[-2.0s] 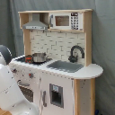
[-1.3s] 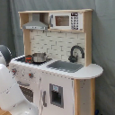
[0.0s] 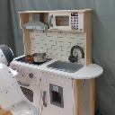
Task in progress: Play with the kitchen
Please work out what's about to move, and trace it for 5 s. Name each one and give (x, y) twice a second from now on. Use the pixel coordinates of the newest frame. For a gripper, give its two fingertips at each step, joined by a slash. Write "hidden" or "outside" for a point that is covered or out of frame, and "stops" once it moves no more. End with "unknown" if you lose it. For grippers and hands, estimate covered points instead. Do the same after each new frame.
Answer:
robot gripper: (18, 69)/(10, 66) (16, 70)/(9, 66) (15, 71)/(8, 66) (16, 73)/(8, 67) (17, 76)/(9, 68) (18, 76)/(10, 69) (18, 77)/(11, 68) (16, 77)/(10, 67) (15, 77)/(11, 67) (15, 78)/(12, 68) (15, 77)/(12, 67)

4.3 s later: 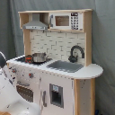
robot gripper: (15, 78)/(11, 68) (15, 78)/(12, 68) (15, 76)/(12, 66) (15, 77)/(13, 67) (16, 76)/(14, 67) (16, 75)/(14, 67) (15, 73)/(13, 68) (15, 73)/(13, 68) (16, 73)/(13, 69) (16, 72)/(12, 69) (16, 72)/(12, 70)

